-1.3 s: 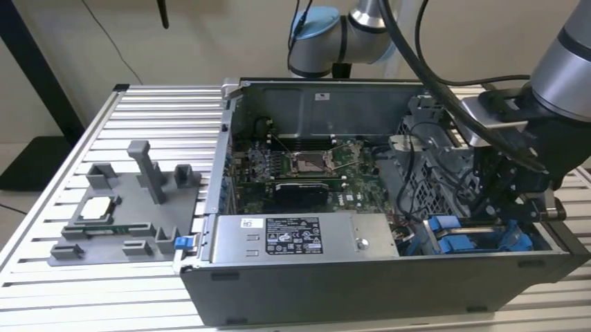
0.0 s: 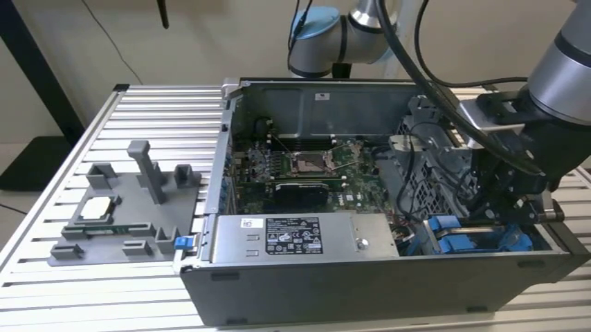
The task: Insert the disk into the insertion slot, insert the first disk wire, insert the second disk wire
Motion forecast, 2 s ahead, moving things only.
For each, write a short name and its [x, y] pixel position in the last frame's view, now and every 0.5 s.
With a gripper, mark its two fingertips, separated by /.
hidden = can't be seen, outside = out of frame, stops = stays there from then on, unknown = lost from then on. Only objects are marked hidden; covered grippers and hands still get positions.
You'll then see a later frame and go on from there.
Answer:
gripper: [469, 181]/[501, 238] [474, 173]/[508, 231] [478, 167]/[514, 225] [481, 161]/[518, 220] [485, 155]/[523, 214]

